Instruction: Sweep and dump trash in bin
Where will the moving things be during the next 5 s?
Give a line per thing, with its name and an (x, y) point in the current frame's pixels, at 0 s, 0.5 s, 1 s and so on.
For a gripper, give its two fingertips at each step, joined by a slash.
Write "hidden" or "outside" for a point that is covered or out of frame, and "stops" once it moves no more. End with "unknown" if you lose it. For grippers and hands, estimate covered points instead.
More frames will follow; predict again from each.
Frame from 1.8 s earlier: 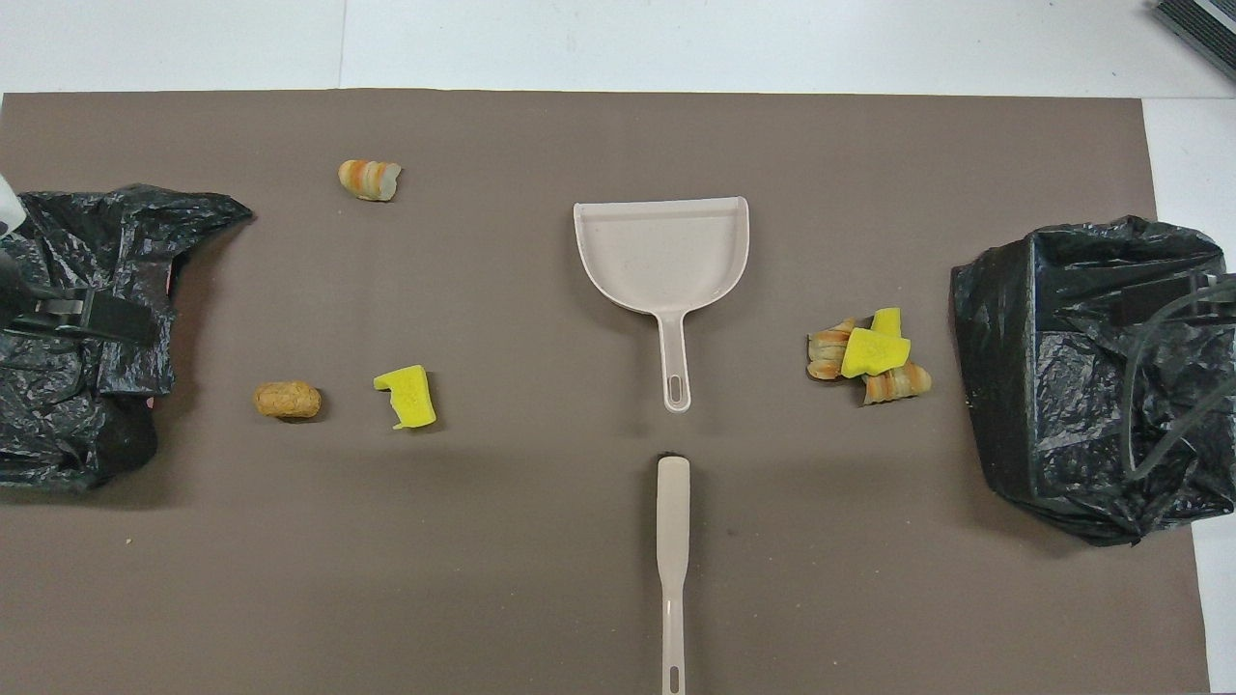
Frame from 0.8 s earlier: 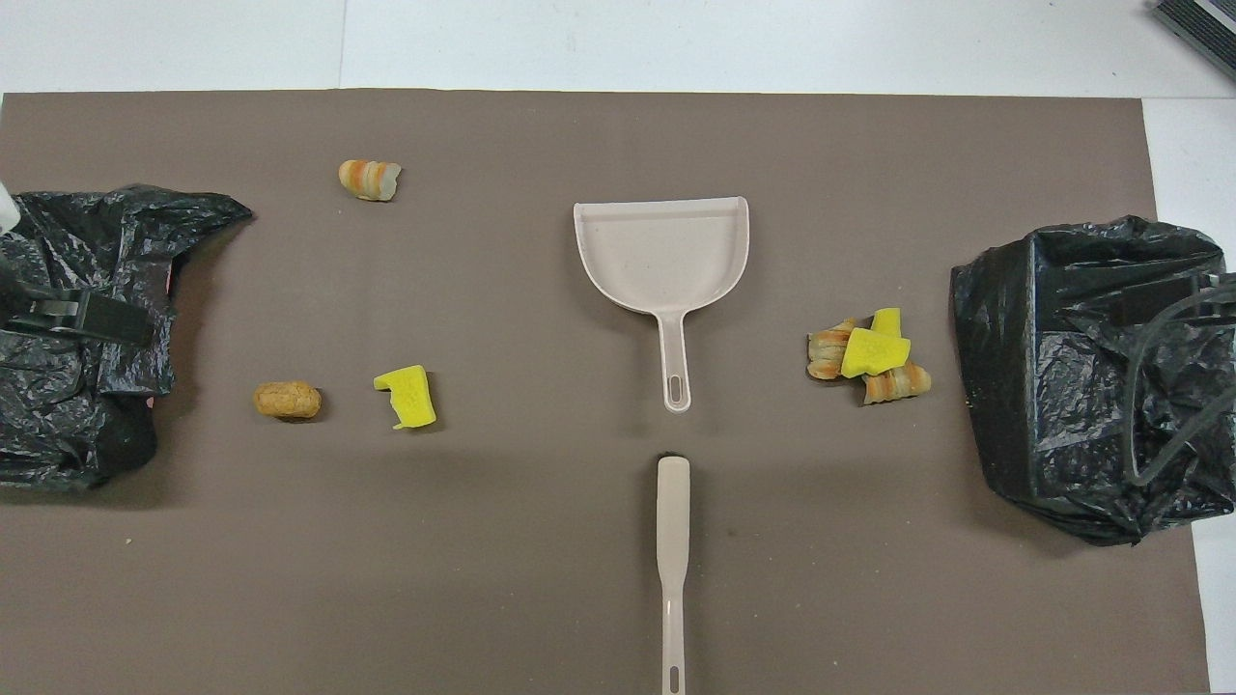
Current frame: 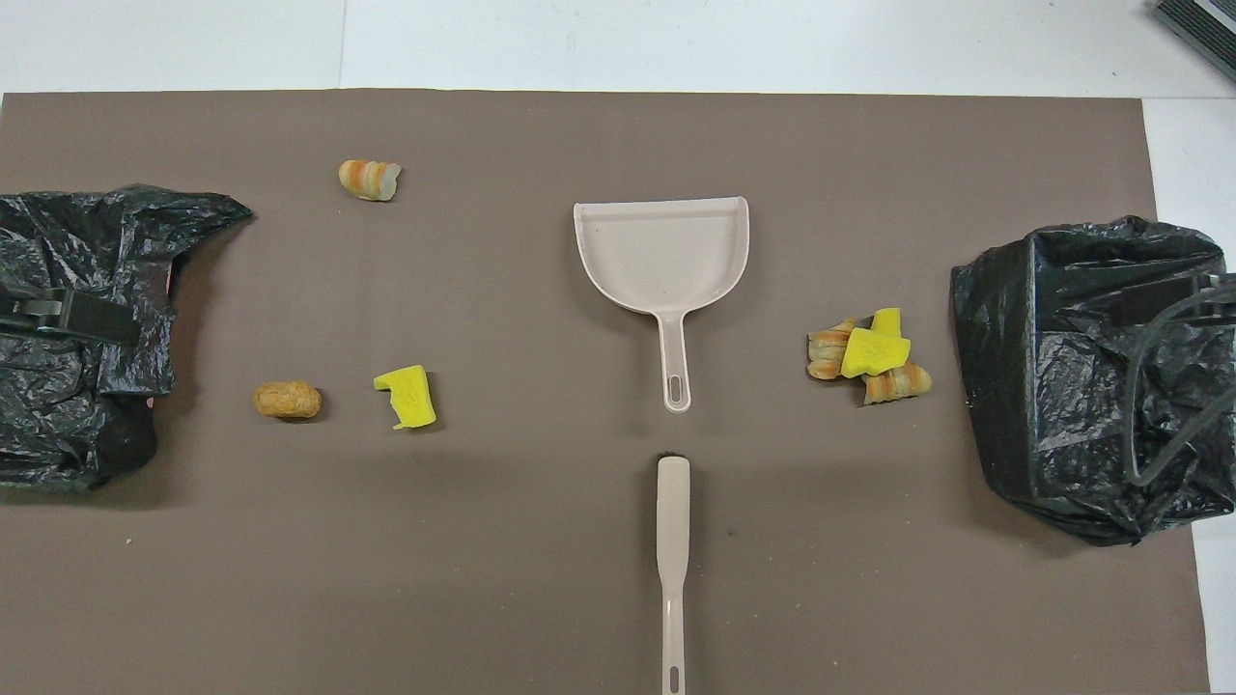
beige hand brush: (672, 564) (672, 564) (672, 564) (672, 564) (672, 564) (672, 564) (672, 564) (673, 565) (618, 537) (500, 456) (372, 375)
robot's left gripper: (126, 333)/(17, 326) (181, 337)/(75, 322) (447, 421)/(346, 385) (638, 578)/(537, 532) (699, 618)/(606, 578) (723, 597)/(648, 565) (715, 634)/(645, 607) (685, 635)/(647, 621) (638, 609)/(617, 603) (512, 518)/(489, 517) (385, 435)/(361, 437)
robot's right gripper: (1228, 308)/(1120, 311) (1228, 308)/(1120, 312) (1228, 308)/(1120, 311) (1228, 308)/(1120, 311) (1228, 308)/(1120, 311) (1228, 308)/(1120, 311) (1228, 308)/(1120, 311) (1228, 308)/(1120, 312) (1226, 309)/(1119, 312) (1110, 315)/(1004, 314) (860, 322)/(771, 314)

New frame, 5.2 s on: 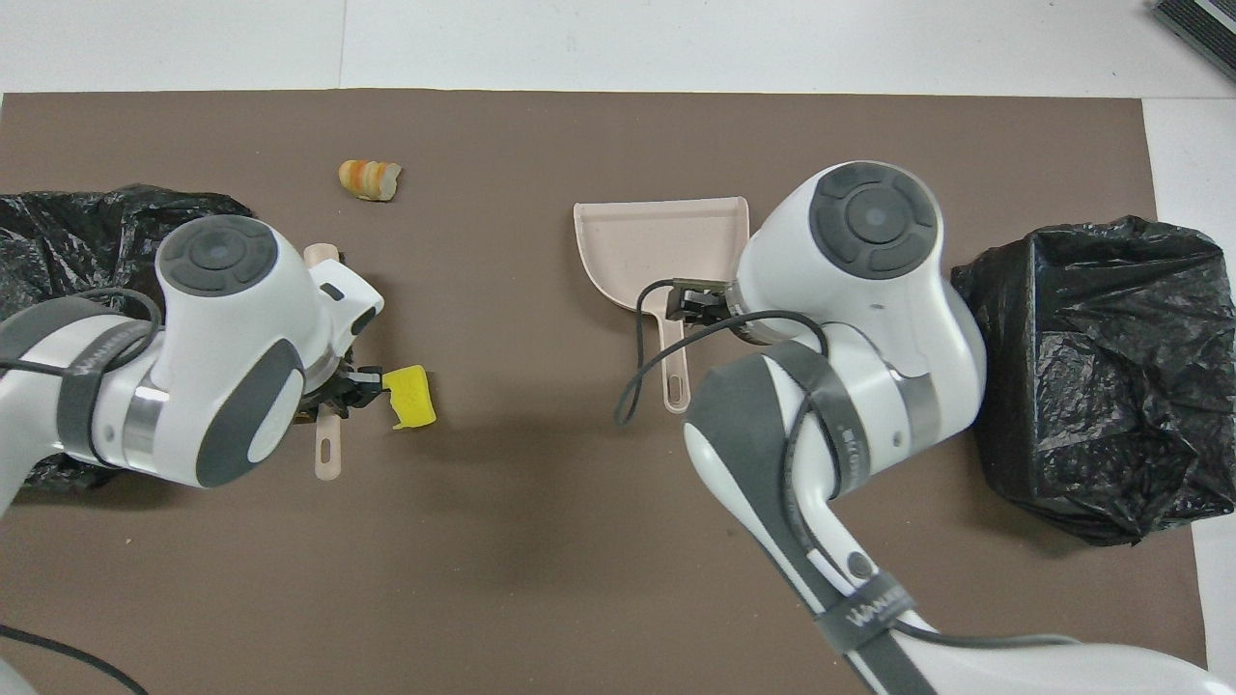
beige dustpan: (662, 270) (662, 270) (665, 270) (670, 269) (656, 286) (634, 310) (602, 389) (569, 441) (570, 440) (566, 442) (572, 450)
beige hand brush: (324, 349) (236, 307) (252, 249) (300, 192) (318, 186) (325, 201) (318, 271) (315, 352) (279, 377) (201, 403) (212, 444)
striped bread roll piece: (369, 180) (369, 180) (369, 180) (369, 180) (372, 191) (377, 208) (367, 283) (366, 376) (367, 400) stops
robot's left gripper: (338, 406)/(314, 408) (236, 364)/(212, 365) (247, 306)/(225, 302) (286, 245)/(266, 236) (275, 214)/(258, 200) (273, 226)/(263, 207) (241, 288)/(236, 268) (237, 401)/(231, 382) (229, 427)/(215, 410) (168, 467)/(147, 457) (200, 504)/(178, 500)
robot's right gripper: (768, 330)/(688, 318) (700, 356)/(629, 348) (708, 364)/(641, 356) (685, 361)/(660, 359) (713, 337)/(687, 343) (751, 322)/(739, 347) (714, 363)/(716, 390) (669, 408)/(672, 435) (681, 393)/(685, 420) (673, 404)/(677, 430) (673, 415)/(676, 441)

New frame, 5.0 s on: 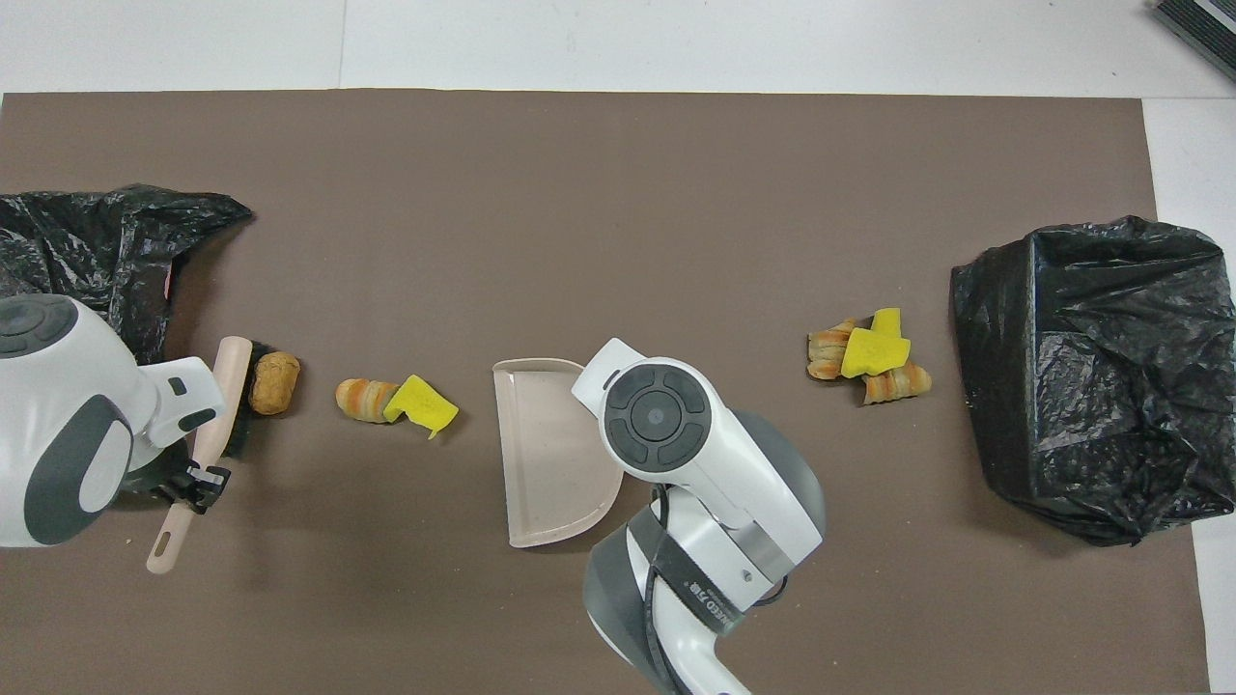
beige dustpan: (572, 450) (572, 450) (572, 450) (572, 450) (587, 436) (602, 423) (586, 430) (577, 434) (591, 424) (668, 383) (795, 322)
beige hand brush: (209, 444) (315, 448) (452, 487) (495, 499) (384, 440) (401, 439) (496, 462) (542, 460) (491, 444) (466, 464) (518, 507)
striped bread roll piece: (367, 400) (408, 411) (504, 469) (549, 486) (560, 467) (576, 458) (583, 474) (585, 480) (595, 468) (663, 431) (778, 378)
brown nugget: (274, 382) (363, 382) (497, 409) (545, 425) (435, 432) (436, 436) hidden hidden (557, 468) (612, 443) (725, 382)
L-shaped yellow sponge piece: (421, 404) (462, 409) (543, 429) (593, 454) (607, 438) (625, 425) (609, 431) (599, 435) (610, 427) (686, 391) (814, 339)
robot's left gripper: (198, 504)/(175, 500) (317, 506)/(295, 505) (454, 545)/(434, 543) (510, 556)/(489, 557) (409, 495)/(389, 499) (424, 492)/(403, 496) (532, 520)/(511, 524) (576, 517)/(555, 520) (525, 499)/(504, 504) (461, 499)/(439, 505) (530, 558)/(508, 561)
robot's right gripper: (673, 415)/(676, 441) (673, 415)/(676, 441) (673, 415)/(676, 441) (673, 415)/(676, 441) (686, 404)/(689, 430) (709, 389)/(711, 416) (683, 407)/(685, 432) (682, 408)/(684, 433) (688, 404)/(689, 430) (748, 368)/(748, 394) (914, 322)/(911, 351)

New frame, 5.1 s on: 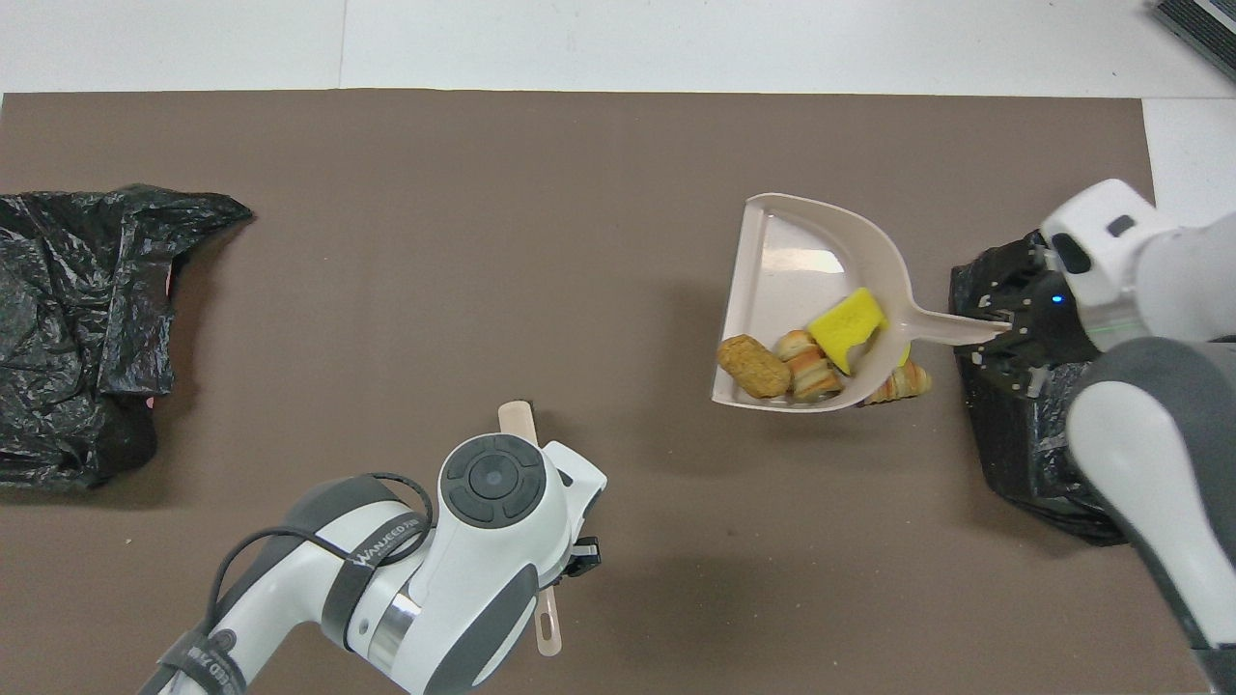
beige dustpan: (827, 307) (1126, 328) (1208, 340) (1188, 354) (1195, 355) (1147, 359) (928, 309) (729, 260) (620, 258) (591, 266) (591, 266)
beige hand brush: (531, 517) (562, 554) (583, 552) stops
striped bread roll piece: (807, 365) (1094, 388) (1193, 394) (1133, 430) (1093, 456) (1093, 456) (1093, 456) hidden (1093, 456) stops
brown nugget: (753, 367) (1039, 394) (1133, 410) (1074, 444) (1058, 456) (1058, 456) (1058, 456) hidden (1058, 456) stops
L-shaped yellow sponge piece: (846, 326) (1140, 346) (1222, 359) (1162, 381) (1109, 403) stops
robot's left gripper: (555, 574)/(534, 578) (586, 609)/(564, 613) (603, 593)/(550, 606) (582, 518)/(512, 546) (503, 423)/(432, 448) (416, 339)/(341, 356) (288, 298)/(203, 307) (213, 298)/(121, 300) (182, 297)/(82, 297) (170, 313)/(68, 312) (170, 313)/(67, 313)
robot's right gripper: (978, 319)/(974, 348) outside outside outside outside outside (1076, 350)/(1059, 384) (795, 343)/(768, 357) (644, 345)/(618, 350) (612, 346)/(579, 347) (630, 368)/(550, 373)

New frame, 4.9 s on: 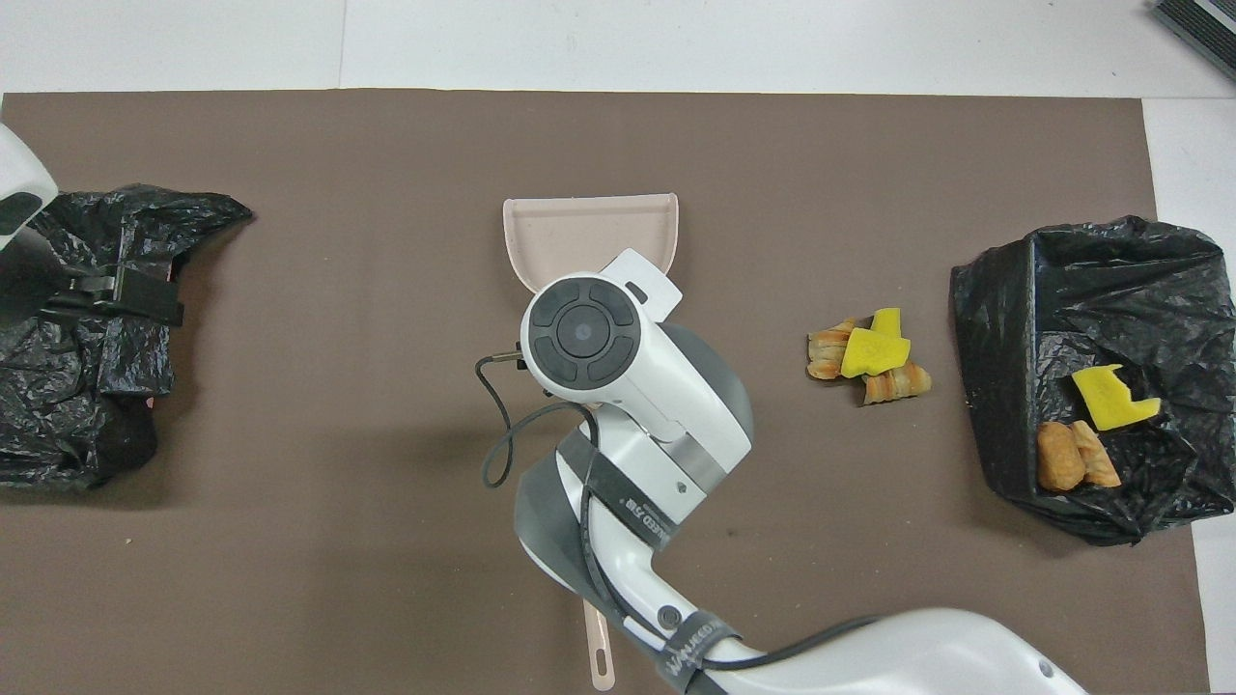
beige hand brush: (585, 552) (585, 552) (585, 552) (585, 552) (579, 554) (639, 519) (768, 445) (917, 402) (952, 372) (885, 381) (918, 387)
wide striped croissant piece: (832, 351) (832, 351) (832, 351) (832, 351) (832, 351) (832, 351) (832, 351) (832, 351) (832, 351) (786, 358) (775, 359)
tapered striped croissant piece: (896, 382) (896, 382) (896, 382) (896, 382) (896, 382) (896, 382) (896, 382) (896, 382) (896, 382) (853, 405) (839, 416)
notched yellow sponge piece: (875, 353) (875, 353) (875, 353) (875, 353) (875, 353) (875, 353) (875, 353) (875, 353) (875, 353) (825, 362) (815, 380)
small yellow sponge block: (886, 328) (886, 328) (886, 328) (886, 328) (886, 328) (886, 328) (886, 328) (886, 328) (886, 328) (837, 335) (822, 341)
robot's left gripper: (170, 313)/(68, 313) (169, 313)/(67, 313) (169, 313)/(66, 313) (169, 313)/(66, 313) (174, 313)/(72, 312) (299, 310)/(200, 302) (465, 316)/(376, 310) (592, 339)/(514, 337) (627, 352)/(554, 350) (625, 356)/(566, 354) (600, 342)/(576, 340)
robot's right gripper: (629, 351)/(552, 356) (622, 514)/(536, 529) (630, 590)/(555, 615) (631, 606)/(561, 628) (602, 612)/(582, 617) (630, 588)/(608, 591) (773, 522)/(749, 523) (953, 457)/(929, 461) (994, 427)/(972, 432) (922, 427)/(902, 433) (949, 442)/(926, 447)

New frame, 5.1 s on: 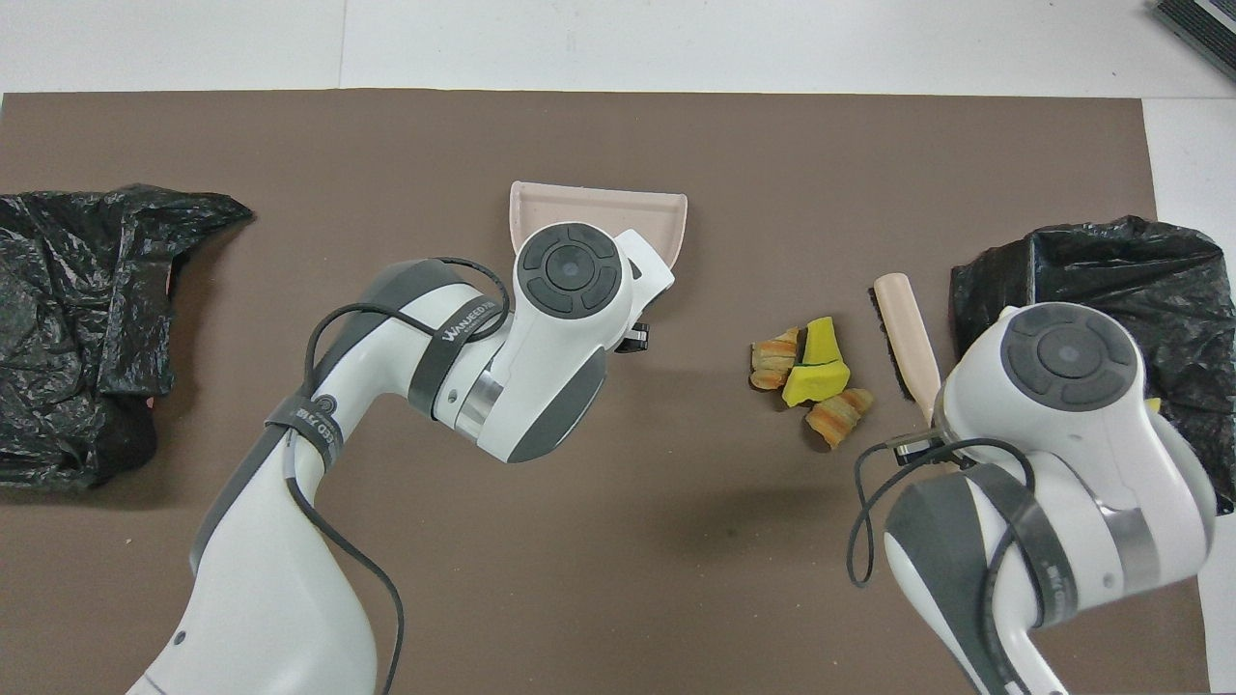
beige dustpan: (597, 261) (573, 292) (587, 330) (614, 363) (635, 394) (633, 403) (624, 389) (548, 344) (470, 298) (338, 270) (209, 276)
beige hand brush: (923, 388) (926, 419) (884, 417) (841, 413) (768, 421) (700, 429) (760, 441) (711, 502) (663, 561) (634, 552) (630, 554)
wide striped croissant piece: (774, 359) (774, 359) (767, 360) (753, 361) (687, 375) (625, 396) (607, 383) (531, 339) (454, 294) (326, 264) (199, 270)
tapered striped croissant piece: (838, 417) (838, 417) (827, 420) (807, 425) (743, 437) (687, 453) (678, 436) (603, 397) (526, 358) (397, 332) (265, 340)
notched yellow sponge piece: (815, 382) (815, 382) (804, 384) (783, 388) (713, 402) (633, 450) (616, 436) (535, 395) (452, 354) (322, 326) (189, 334)
small yellow sponge block: (821, 342) (821, 342) (811, 342) (793, 342) (719, 353) (645, 368) (644, 352) (569, 308) (493, 263) (365, 231) (236, 239)
robot's left gripper: (596, 342)/(572, 339) (524, 365)/(501, 352) (499, 394)/(483, 375) (517, 405)/(508, 382) (536, 429)/(531, 405) (542, 439)/(537, 415) (521, 424)/(516, 400) (456, 385)/(452, 361) (337, 329)/(334, 303) (192, 298)/(189, 270) (16, 311)/(15, 282)
robot's right gripper: (960, 447)/(937, 453) (966, 478)/(945, 484) (901, 473)/(880, 478) (871, 468)/(851, 473) (797, 480)/(778, 484) (720, 493)/(700, 495) (793, 514)/(771, 518) (810, 614)/(786, 618) (680, 648)/(657, 648) (647, 621)/(627, 622) (660, 618)/(610, 621)

